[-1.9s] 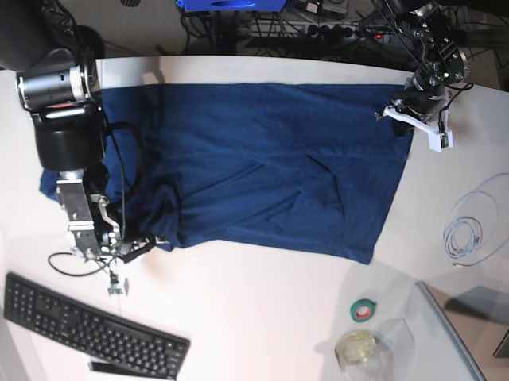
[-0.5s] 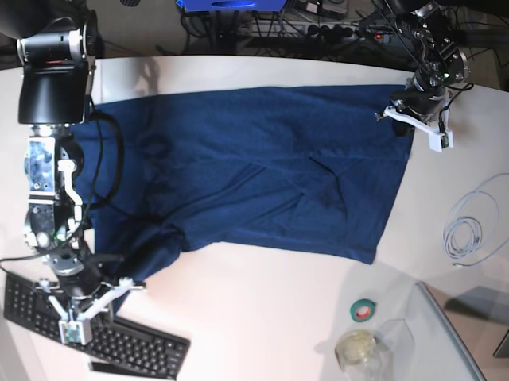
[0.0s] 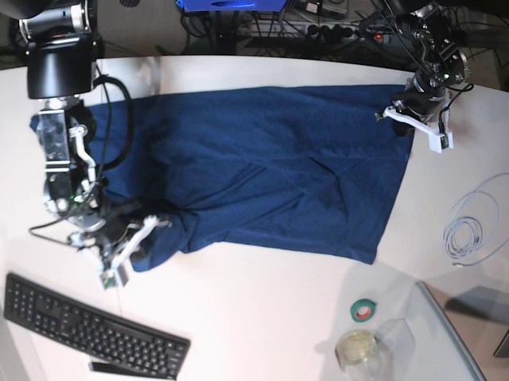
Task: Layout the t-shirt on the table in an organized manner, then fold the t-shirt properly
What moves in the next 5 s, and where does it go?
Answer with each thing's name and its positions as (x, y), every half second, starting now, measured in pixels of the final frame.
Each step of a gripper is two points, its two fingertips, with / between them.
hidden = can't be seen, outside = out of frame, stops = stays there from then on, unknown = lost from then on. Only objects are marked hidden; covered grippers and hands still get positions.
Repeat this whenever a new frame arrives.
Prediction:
robot's left gripper: (399, 130)/(399, 130) (400, 131)/(399, 131) (400, 130)/(400, 130) (400, 128)/(400, 128) (400, 128)/(400, 128) (400, 129)/(400, 129) (400, 129)/(399, 129) (400, 128)/(400, 129) (400, 128)/(400, 128) (427, 141)/(427, 141) (316, 278)/(316, 278)
robot's right gripper: (140, 266)/(140, 266) (161, 262)/(133, 266) (143, 261)/(110, 257) (127, 278)/(126, 277) (127, 344)/(126, 344) (128, 367)/(126, 367) (227, 296)/(225, 297) (202, 297)/(165, 301) (173, 283)/(143, 277) (184, 309)/(152, 303) (90, 285)/(57, 275)

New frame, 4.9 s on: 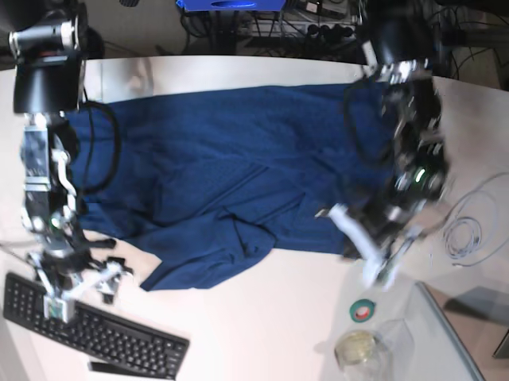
dark blue t-shirt: (228, 171) (228, 171) (228, 171) (228, 171) (230, 175) (232, 180) stops
robot's left gripper: (347, 249)/(347, 249) (256, 293)/(224, 278) (253, 262)/(221, 251) (244, 264)/(244, 264) (250, 308)/(249, 307) (253, 369)/(253, 369) (266, 378)/(266, 378) outside/(244, 377) (305, 286)/(305, 286) (395, 141)/(395, 141) (401, 107)/(401, 107)
robot's right gripper: (110, 307)/(75, 300) (53, 241)/(21, 229) (54, 237)/(22, 225) (54, 237)/(22, 225) (58, 241)/(25, 230) (98, 231)/(63, 225) (112, 217)/(77, 215) (118, 202)/(83, 202) (69, 170)/(67, 170) (68, 142)/(66, 141) (70, 143)/(53, 131)

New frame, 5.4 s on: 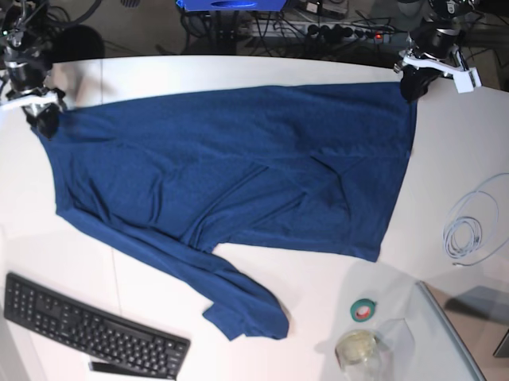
dark blue t-shirt: (231, 181) (231, 181) (231, 181) (231, 181) (231, 181) (229, 176) (226, 168) (223, 161) stops
robot's left gripper: (410, 96)/(407, 97) (440, 60)/(425, 75) (430, 88)/(412, 102) (409, 104)/(391, 116) (403, 106)/(400, 108) (401, 108)/(400, 109) (405, 105)/(404, 105) (406, 103)/(405, 103) (419, 92)/(398, 101) (448, 129)/(430, 135) (392, 141)/(392, 141)
robot's right gripper: (46, 136)/(36, 129) (54, 123)/(37, 102) (53, 126)/(36, 106) (40, 126)/(24, 103) (46, 139)/(36, 118) (38, 116)/(37, 114) (44, 89)/(43, 88) (39, 87)/(38, 86) (39, 107)/(25, 86) (51, 172)/(21, 169) (61, 187)/(44, 191)

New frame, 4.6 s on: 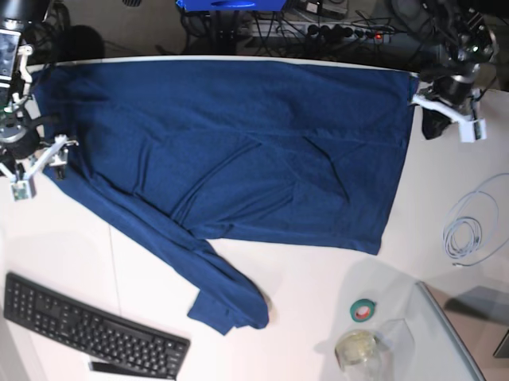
robot's left gripper: (426, 136)/(426, 136) (385, 141)/(384, 141) (370, 122)/(370, 122) (371, 126)/(371, 126) (371, 127)/(371, 127) (374, 127)/(374, 127) (374, 127)/(374, 127) (374, 127)/(373, 127) (384, 147)/(384, 147) (411, 145)/(411, 145) (434, 205)/(427, 206)
robot's right gripper: (60, 181)/(28, 185) (60, 196)/(44, 199) (65, 194)/(49, 196) (54, 200)/(53, 200) (53, 202)/(39, 203) (80, 217)/(61, 221) (69, 211)/(69, 211) (54, 218)/(52, 218) (55, 217)/(26, 215) (68, 206)/(46, 204) (58, 205)/(57, 204)

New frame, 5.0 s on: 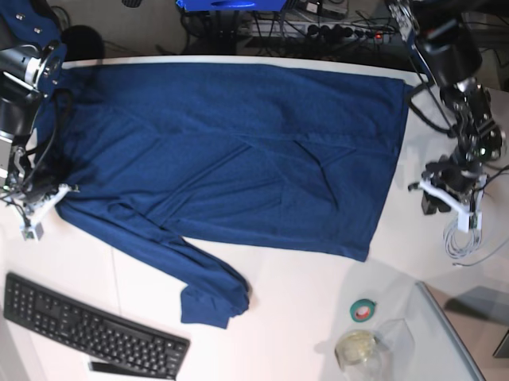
dark blue t-shirt: (214, 162) (214, 162) (215, 162) (215, 162) (212, 161) (209, 159) (208, 154) (209, 153) (209, 151) (208, 146) (207, 141)
robot's left gripper: (436, 210)/(423, 211) (395, 238)/(367, 241) (368, 238)/(355, 239) (378, 236)/(377, 236) (376, 245)/(375, 245) (396, 228)/(395, 228) (397, 214)/(396, 214) (406, 212)/(405, 212) (407, 202)/(406, 202) (416, 187)/(415, 187) (413, 170)/(412, 170)
robot's right gripper: (58, 205)/(57, 204) (58, 203)/(57, 203) (52, 202)/(51, 202) (52, 202)/(51, 202) (42, 216)/(41, 216) (43, 207)/(42, 207) (41, 212)/(40, 212) (44, 217)/(43, 217) (44, 221)/(42, 221) (45, 204)/(43, 204) (43, 193)/(41, 194)

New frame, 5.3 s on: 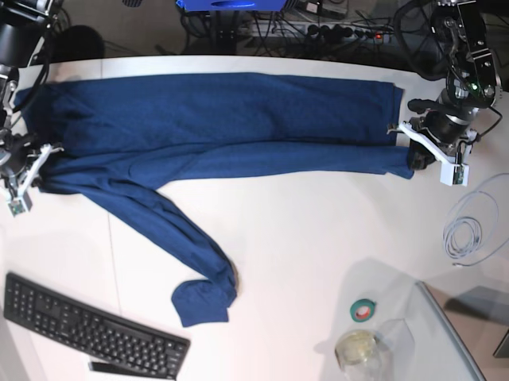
robot's left gripper: (412, 165)/(412, 165) (411, 154)/(411, 153) (410, 147)/(409, 147) (421, 141)/(408, 140) (472, 151)/(444, 154) (490, 116)/(490, 116) (488, 105)/(488, 105) (489, 106)/(489, 106) (486, 112)/(486, 112) stops
robot's right gripper: (39, 187)/(38, 187) (36, 162)/(35, 163) (43, 153)/(41, 154) (53, 168)/(18, 174) (54, 196)/(17, 208) (156, 239)/(133, 248) (159, 229)/(137, 235) (138, 226)/(138, 226) (145, 188)/(144, 188) (205, 145)/(205, 146) (212, 126)/(206, 132)

